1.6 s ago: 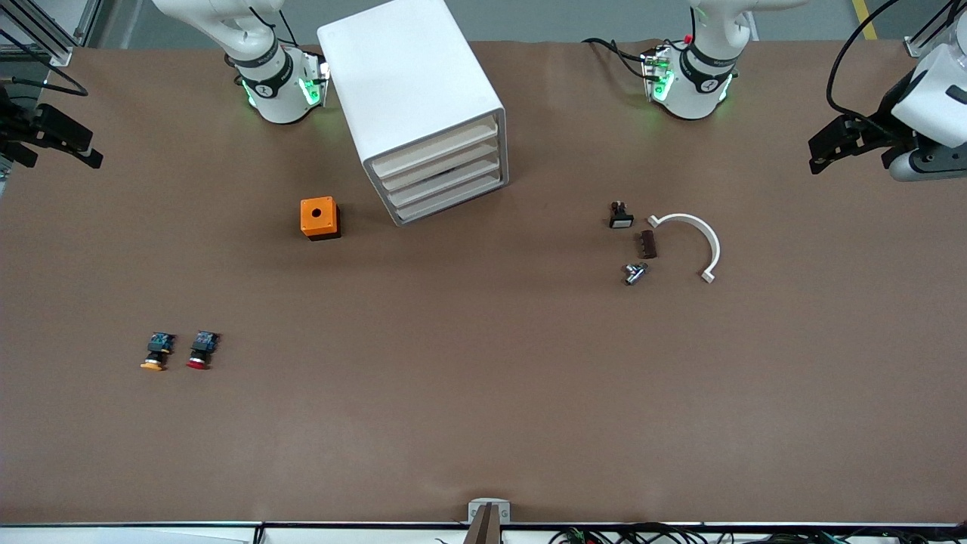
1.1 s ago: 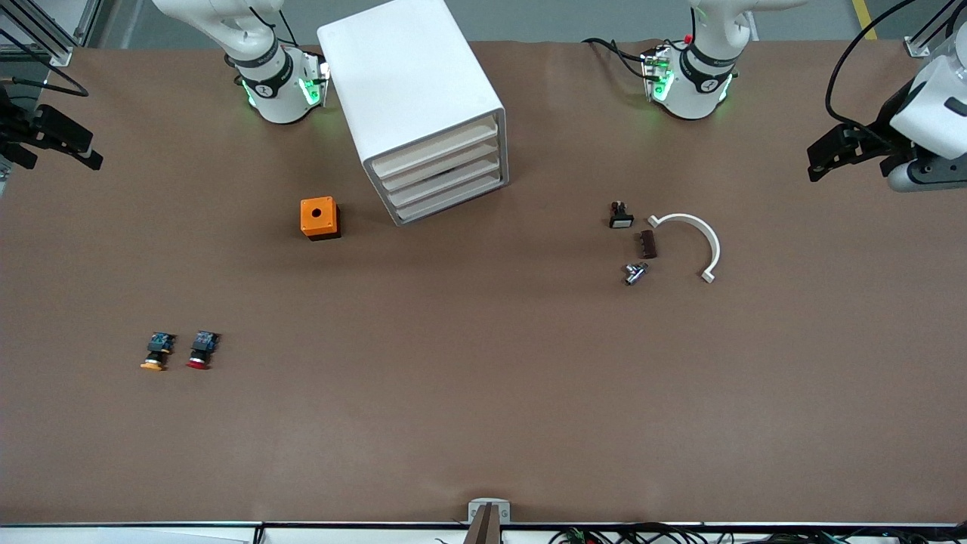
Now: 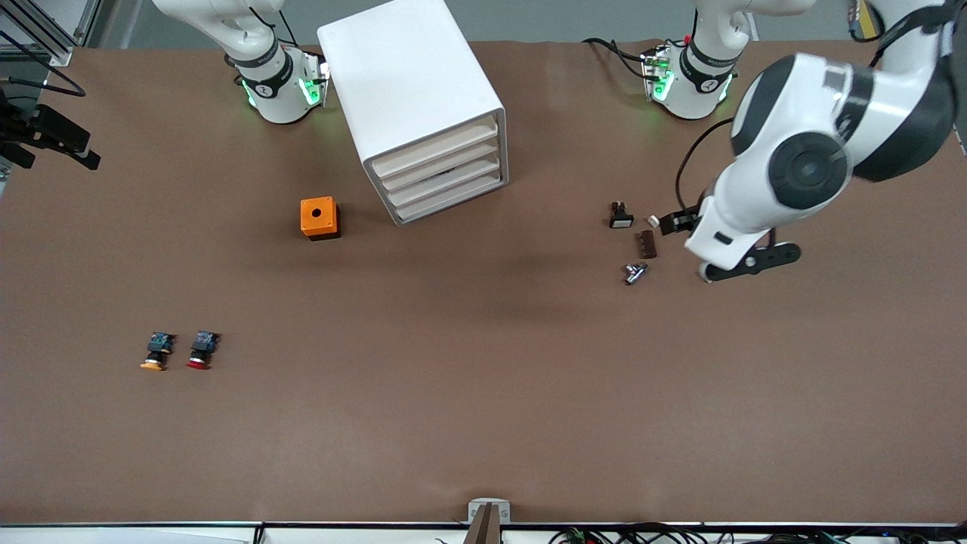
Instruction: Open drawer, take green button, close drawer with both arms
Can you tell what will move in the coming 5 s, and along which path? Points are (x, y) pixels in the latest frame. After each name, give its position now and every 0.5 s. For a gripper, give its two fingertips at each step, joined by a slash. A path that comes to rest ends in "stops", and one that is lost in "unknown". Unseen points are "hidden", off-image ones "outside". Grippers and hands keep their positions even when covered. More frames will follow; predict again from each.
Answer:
white drawer: (417, 138) (417, 138) (417, 138) (417, 138) (417, 138) (417, 138) (420, 143) (428, 158) (445, 191) (449, 198) (449, 198)
green push button: hidden hidden hidden hidden hidden hidden hidden (445, 191) (462, 226) (465, 233) (465, 233)
robot's left gripper: (673, 226)/(725, 211) (618, 243)/(660, 219) (559, 226)/(581, 190) (512, 199)/(519, 163) (492, 196)/(487, 171) (477, 186)/(471, 166) (468, 173)/(466, 168) (477, 199)/(476, 194) (497, 234)/(496, 230) (503, 251)/(501, 232) (546, 297)/(539, 262)
robot's right gripper: (36, 163)/(97, 165) (37, 163)/(98, 164) (37, 165)/(97, 166) (56, 188)/(113, 190) (82, 232)/(135, 238) (80, 237)/(133, 242) (103, 246)/(149, 260) (156, 240)/(195, 267) (276, 232)/(306, 269) (393, 224)/(414, 261) (447, 210)/(467, 245)

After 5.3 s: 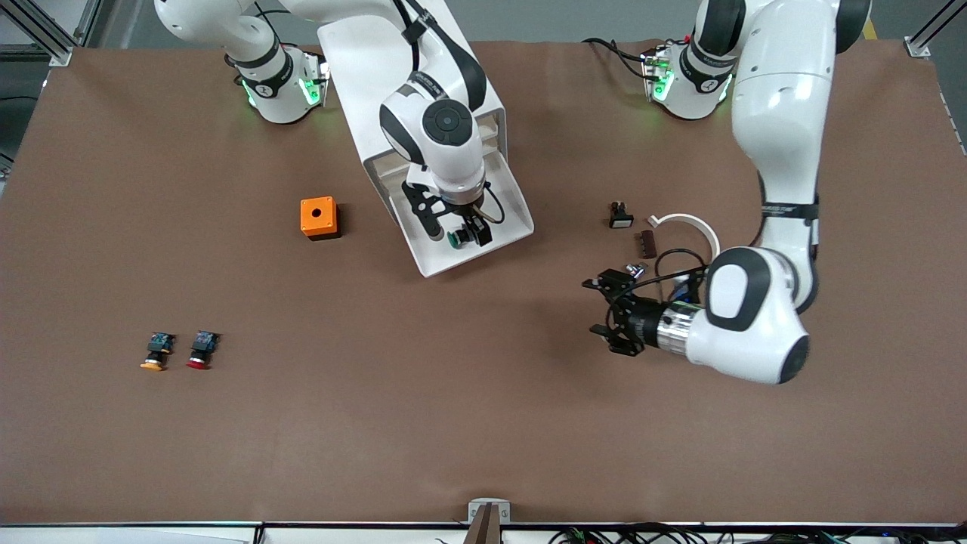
white drawer: (449, 198) (449, 198) (449, 198) (449, 198) (449, 198) (449, 198) (447, 194) (434, 170) (421, 145) (417, 138) (417, 138)
green push button: (465, 233) (465, 233) (465, 233) (465, 237) (432, 270) (334, 314) (257, 339) (248, 344) stops
robot's left gripper: (590, 324)/(582, 283) (657, 335)/(657, 287) (674, 348)/(682, 301) (646, 349)/(667, 309) (581, 333)/(608, 301) (503, 303)/(535, 278) (460, 275)/(493, 257) (438, 246)/(473, 231) (423, 218)/(457, 204) (420, 213)/(454, 199) (477, 284)/(512, 263)
robot's right gripper: (459, 206)/(479, 239) (458, 213)/(478, 245) (464, 218)/(478, 240) (474, 223)/(484, 237) (433, 257)/(449, 268) (333, 305)/(352, 311) (245, 326)/(264, 328) (245, 331)/(262, 333) (245, 334)/(261, 335) (241, 342)/(258, 343) (233, 342)/(262, 344)

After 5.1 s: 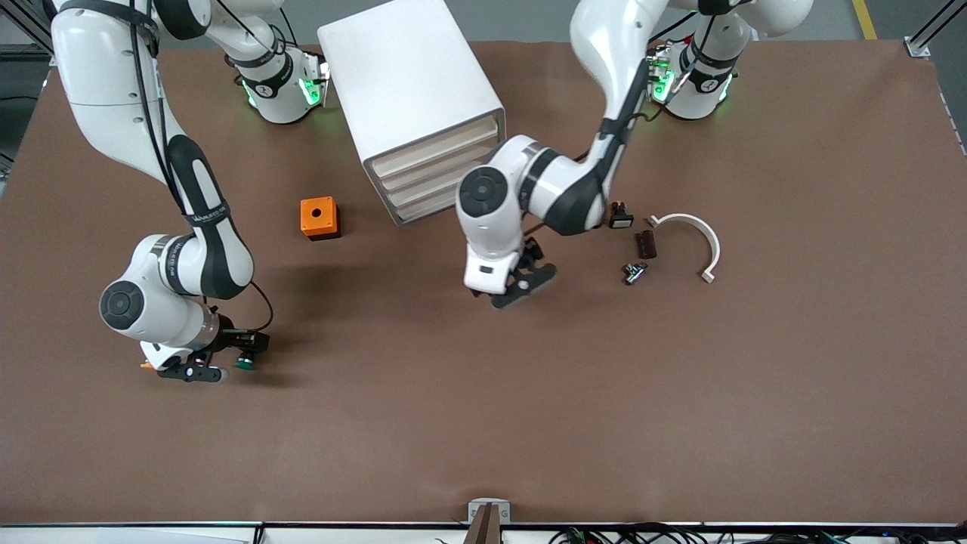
robot's left gripper: (486, 290)/(522, 268) (604, 337)/(645, 308) (707, 311)/(758, 288) (766, 249)/(826, 236) (824, 206)/(886, 197) (827, 175)/(892, 167) (826, 159)/(894, 152) (827, 162)/(894, 155) (822, 160)/(889, 157) (819, 150)/(887, 148) (818, 149)/(886, 147)
robot's right gripper: (231, 342)/(262, 345) (208, 341)/(248, 344) (157, 326)/(201, 330) (101, 293)/(151, 298) (68, 282)/(120, 289) (36, 257)/(91, 263) (7, 196)/(65, 201) (24, 176)/(82, 178) (26, 165)/(85, 167) (19, 169)/(81, 170) (14, 173)/(77, 172)

